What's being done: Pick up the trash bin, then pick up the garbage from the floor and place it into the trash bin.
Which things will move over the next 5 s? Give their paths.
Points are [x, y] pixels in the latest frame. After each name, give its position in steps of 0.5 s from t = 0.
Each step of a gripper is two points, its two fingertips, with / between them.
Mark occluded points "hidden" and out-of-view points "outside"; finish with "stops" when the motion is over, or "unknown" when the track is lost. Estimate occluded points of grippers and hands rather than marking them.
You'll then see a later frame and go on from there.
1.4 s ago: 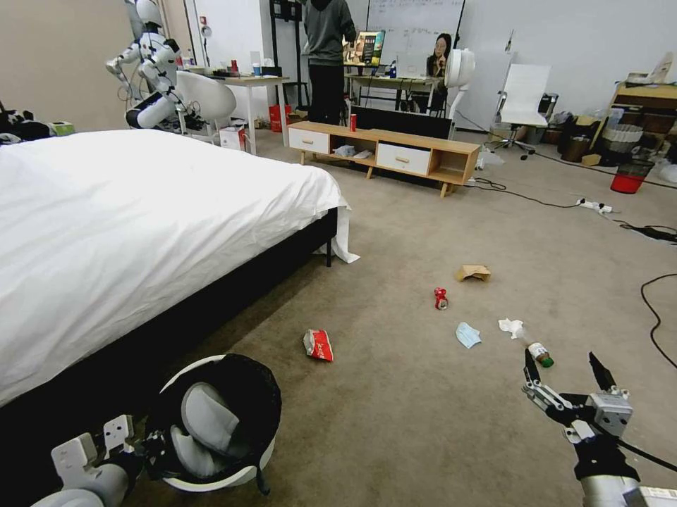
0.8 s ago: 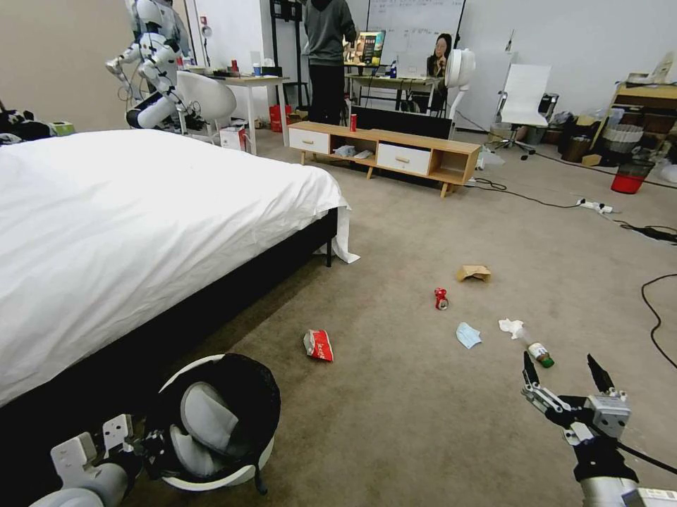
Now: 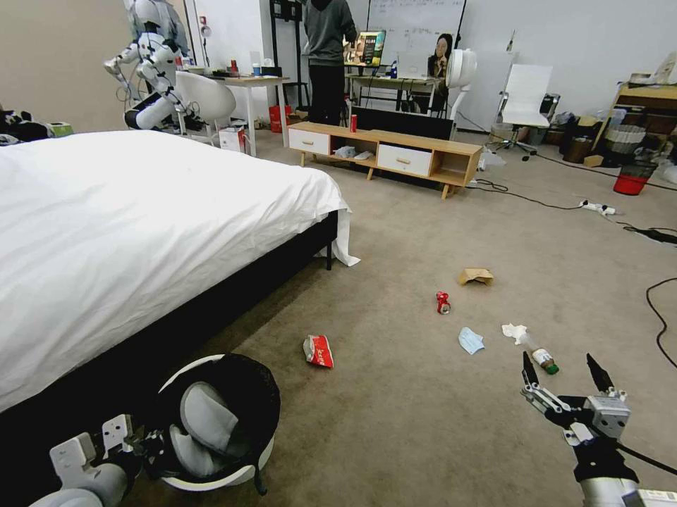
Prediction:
white trash bin with black liner: [213, 422] [213, 422] [213, 422] [212, 426] [213, 431] [214, 438] [217, 446] [220, 452] [217, 451] [213, 453] [209, 454]
robot's left gripper: [163, 430]/[164, 430] [163, 429]/[164, 429] [162, 429]/[163, 429] [161, 433]/[162, 432] [162, 439]/[163, 439] [163, 445]/[164, 445] [163, 452]/[164, 451] [165, 455]/[166, 455] [161, 456]/[162, 455] [155, 460]/[156, 460] [151, 464]/[152, 463]
robot's right gripper: [591, 361]/[527, 358] [590, 361]/[527, 357] [590, 360]/[527, 356] [590, 360]/[527, 356] [589, 360]/[527, 356] [588, 358]/[526, 354] [590, 353]/[528, 351] [561, 371]/[506, 367] [499, 412]/[453, 410] [454, 433]/[413, 433] [420, 419]/[382, 416]

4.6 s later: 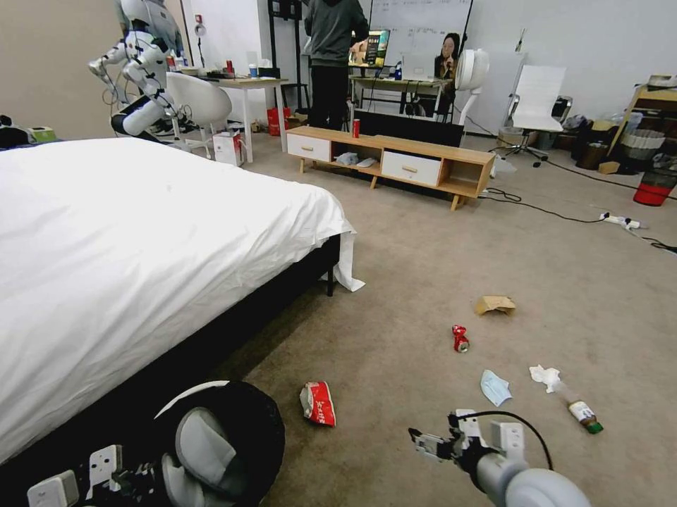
white trash bin with black liner: [213, 453] [208, 454] [203, 456] [201, 456] [202, 455] [201, 457] [201, 459] [202, 461] [203, 463] [205, 466] [205, 469]
robot's left gripper: [154, 459]/[155, 459] [150, 465]/[151, 465] [142, 466]/[143, 466] [141, 467]/[142, 467] [142, 466]/[143, 465] [140, 467]/[141, 467] [139, 470]/[140, 470] [141, 474]/[143, 474] [144, 476]/[145, 475] [143, 479]/[144, 479] [145, 482]/[146, 482]
robot's right gripper: [446, 433]/[406, 430] [416, 417]/[379, 415] [385, 408]/[350, 405] [380, 417]/[345, 415] [371, 404]/[338, 403] [351, 398]/[318, 397] [342, 386]/[310, 386] [327, 391]/[295, 393] [336, 393]/[305, 396] [350, 399]/[319, 403] [356, 407]/[327, 412]

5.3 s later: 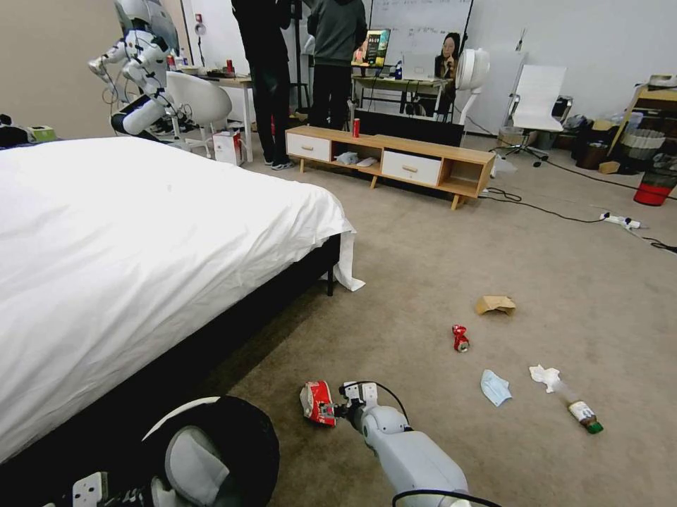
white trash bin with black liner: [204, 471] [208, 465] [211, 458] [218, 450] [225, 442] [227, 440] [231, 441] [228, 443] [223, 445] [218, 447] [215, 447]
robot's left gripper: [144, 484]/[145, 483] [152, 470]/[153, 470] [156, 465]/[157, 464] [166, 455]/[167, 455] [171, 448]/[172, 448] [177, 447]/[177, 446] [178, 446]/[179, 446] [181, 449]/[182, 448] [173, 459]/[174, 458] [164, 463]/[164, 463] [159, 467]/[160, 466]
robot's right gripper: [345, 402]/[316, 406] [359, 371]/[328, 371] [454, 317]/[420, 315] [556, 289]/[508, 289] [626, 281]/[564, 278] outside/[613, 271] outside/[636, 285] outside/[630, 309] outside/[599, 318] outside/[600, 311] [672, 314]/[591, 309]

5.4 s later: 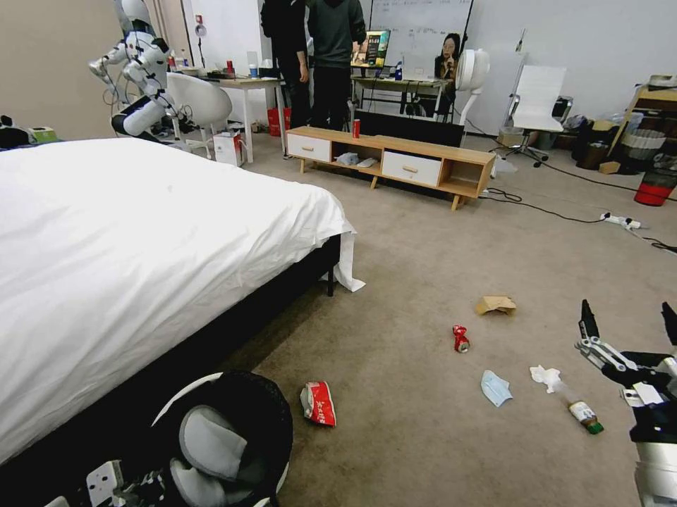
robot's left gripper: [163, 467]/[164, 467] [160, 471]/[161, 470] [155, 474]/[155, 473] [163, 470]/[164, 469] [172, 472]/[173, 471] [170, 475]/[171, 475] stops
robot's right gripper: [664, 310]/[584, 306] [636, 301]/[562, 299] [626, 304]/[555, 303] [620, 314]/[551, 312] stops

